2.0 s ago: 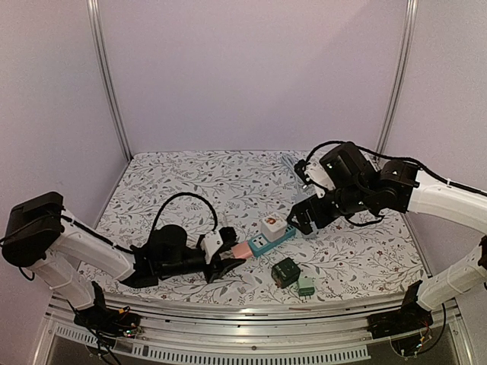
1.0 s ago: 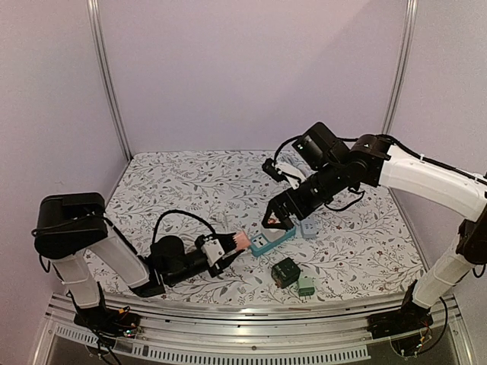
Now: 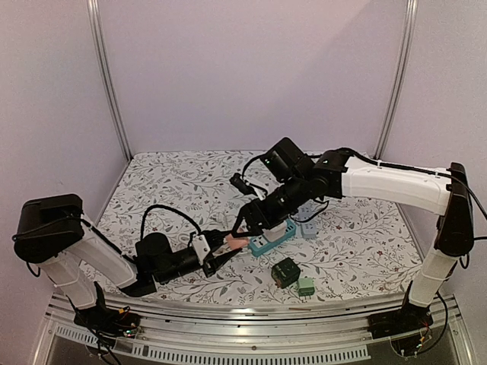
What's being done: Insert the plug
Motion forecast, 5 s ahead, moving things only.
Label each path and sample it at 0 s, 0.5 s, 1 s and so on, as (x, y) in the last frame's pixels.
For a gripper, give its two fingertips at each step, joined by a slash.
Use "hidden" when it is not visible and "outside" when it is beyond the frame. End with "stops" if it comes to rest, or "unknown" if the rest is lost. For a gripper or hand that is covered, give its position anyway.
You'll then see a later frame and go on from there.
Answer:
pink cube plug: (237, 239) (236, 239) (235, 237) (234, 237) (244, 226) (253, 215) (260, 208) (256, 221) (257, 230) (259, 235) (259, 235)
robot's left gripper: (234, 234)/(241, 249) (232, 233)/(239, 248) (231, 231)/(239, 246) (231, 231)/(239, 246) (227, 223)/(245, 257) (228, 224)/(245, 259) (227, 223)/(244, 257) (210, 211)/(235, 239) (172, 196)/(203, 206) (168, 196)/(199, 204) (169, 196)/(200, 204)
robot's right gripper: (233, 235)/(247, 229) (228, 236)/(241, 232) (227, 239)/(238, 236) (230, 238)/(236, 237) (232, 237)/(238, 234) (247, 216)/(253, 211) (260, 210)/(261, 201) (255, 225)/(251, 217) (257, 234)/(253, 227) (263, 237)/(258, 231) (261, 236)/(256, 230)

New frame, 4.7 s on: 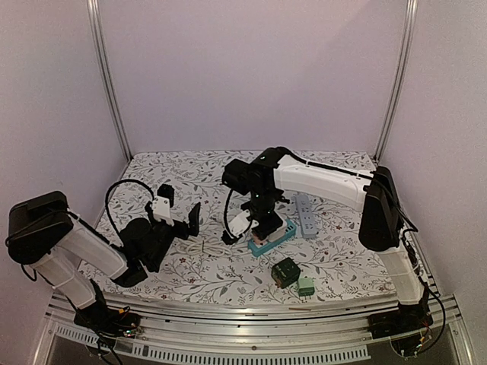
pink cube plug: (259, 236) (259, 234) (259, 236) (259, 237) (259, 237) (254, 240) (243, 245) hidden hidden (241, 245) (241, 245)
teal power strip: (272, 240) (272, 240) (274, 240) (274, 240) (273, 241) (269, 243) (258, 249) stops
white cube plug: (274, 227) (274, 227) (276, 228) (276, 228) (276, 228) (271, 231) (260, 236) (258, 236) hidden hidden hidden
robot's left gripper: (168, 196)/(199, 204) (169, 196)/(199, 204) (168, 196)/(199, 205) (168, 196)/(199, 205) (168, 197)/(199, 205) (168, 197)/(198, 205) (167, 197)/(197, 206) (166, 197)/(197, 205) (164, 197)/(195, 204) (167, 188)/(197, 195) (185, 192)/(211, 206)
robot's right gripper: (263, 237)/(258, 231) (260, 235)/(255, 228) (261, 237)/(256, 231) (261, 239)/(256, 232) (261, 239)/(256, 233) (254, 243)/(250, 237) (241, 251)/(236, 243) (237, 262)/(223, 238) (239, 261)/(228, 229) (249, 247)/(256, 212) (283, 270)/(279, 234)

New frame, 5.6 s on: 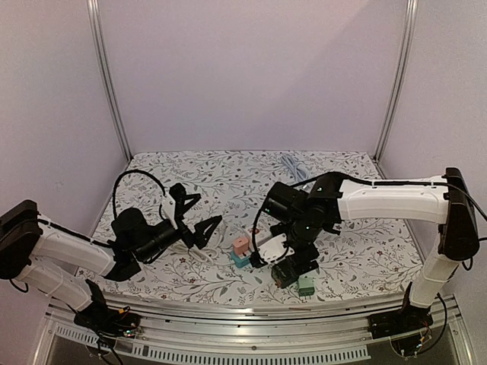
dark green cube plug: (285, 272) (285, 272) (285, 271) (284, 271) (281, 265) (271, 241) (270, 227) (269, 218) (267, 211) (268, 212) (263, 213)
robot's left gripper: (201, 196)/(222, 218) (202, 197)/(222, 218) (202, 197)/(222, 218) (202, 196)/(222, 218) (202, 197)/(222, 219) (210, 201)/(226, 228) (221, 209)/(229, 239) (227, 207)/(232, 235) (227, 188)/(240, 200) (249, 193)/(265, 201) (264, 208)/(274, 216)
robot's right gripper: (294, 274)/(279, 244) (294, 276)/(281, 251) (294, 278)/(282, 256) (292, 279)/(283, 262) (287, 274)/(280, 256) (276, 248)/(275, 226) (266, 237)/(274, 219) (268, 234)/(275, 216) (266, 220)/(280, 203) (263, 220)/(278, 200) (266, 226)/(278, 204)

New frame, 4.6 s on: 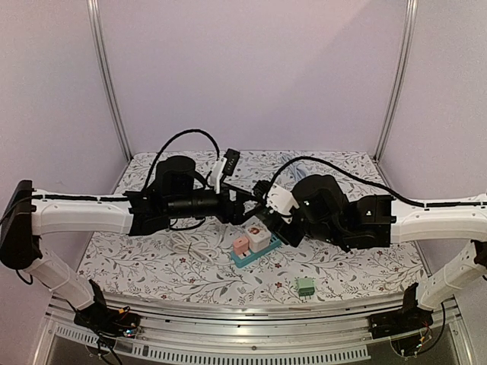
dark green cube plug: (268, 213) (263, 213) (261, 214) (259, 215) (258, 216) (260, 205) (260, 202) (253, 215) (250, 220) (253, 220) (257, 221)
grey-blue power strip: hidden hidden hidden hidden hidden hidden (306, 216) (306, 216) (305, 216) (306, 233) (306, 248)
robot's left gripper: (252, 196)/(267, 205) (264, 210)/(274, 218) (266, 214)/(275, 221) (266, 216)/(275, 223) (268, 217)/(276, 224) (259, 196)/(266, 203) (260, 196)/(259, 214) (256, 207)/(247, 230) (255, 211)/(244, 234) (254, 213)/(240, 234) (264, 212)/(246, 230)
robot's right gripper: (265, 222)/(279, 202) (267, 226)/(278, 204) (268, 228)/(278, 205) (264, 230)/(274, 206) (263, 232)/(278, 198) (298, 198)/(327, 173) (294, 203)/(322, 197) (290, 218)/(317, 216) (295, 219)/(312, 216) (300, 229)/(312, 225) (302, 256)/(313, 249)

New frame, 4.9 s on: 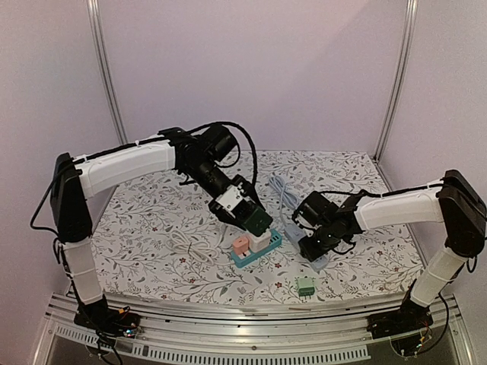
pink cube plug: (241, 245) (241, 245) (241, 245) (241, 245) (226, 248) (202, 252) (189, 254) stops
dark green cube plug: (256, 221) (268, 223) (277, 229) (273, 235) (256, 224) (239, 211) (235, 211) (243, 219) (251, 227) (255, 239) (260, 245)
teal power strip: (256, 249) (256, 249) (256, 249) (256, 249) (241, 251) (219, 254) (206, 255) stops
white cube plug: (258, 236) (258, 236) (258, 236) (258, 236) (242, 239) (218, 242) (205, 244) stops
grey-blue power strip: (306, 248) (306, 251) (306, 252) (305, 252) (286, 250) (263, 250) (256, 255) (262, 259) (268, 263) stops
robot's left gripper: (263, 211)/(246, 229) (273, 222)/(253, 237) (287, 223)/(268, 236) (280, 233)/(260, 245) (269, 216)/(250, 230) (239, 199)/(221, 216) (244, 203)/(226, 219) (258, 219)/(238, 233) (259, 219)/(239, 233) (264, 234)/(245, 246) (269, 239)/(251, 251)
robot's right gripper: (303, 255)/(314, 248) (305, 259)/(331, 246) (322, 238)/(344, 233) (296, 244)/(316, 241) (279, 246)/(291, 242) (236, 245)/(247, 240) (247, 257)/(258, 252) (253, 267)/(276, 254) (283, 245)/(308, 236) (327, 216)/(355, 209) (329, 220)/(357, 213)

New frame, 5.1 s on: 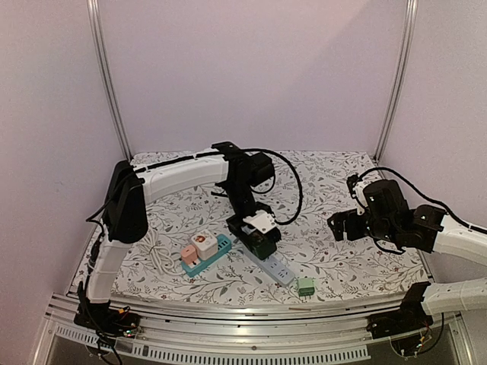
robot's left gripper: (270, 240)/(252, 252) (269, 242)/(252, 253) (270, 241)/(253, 253) (270, 242)/(253, 253) (269, 244)/(252, 255) (271, 245)/(254, 256) (271, 245)/(255, 256) (272, 246)/(256, 257) (273, 248)/(257, 259) (272, 249)/(257, 260) (276, 249)/(254, 265)

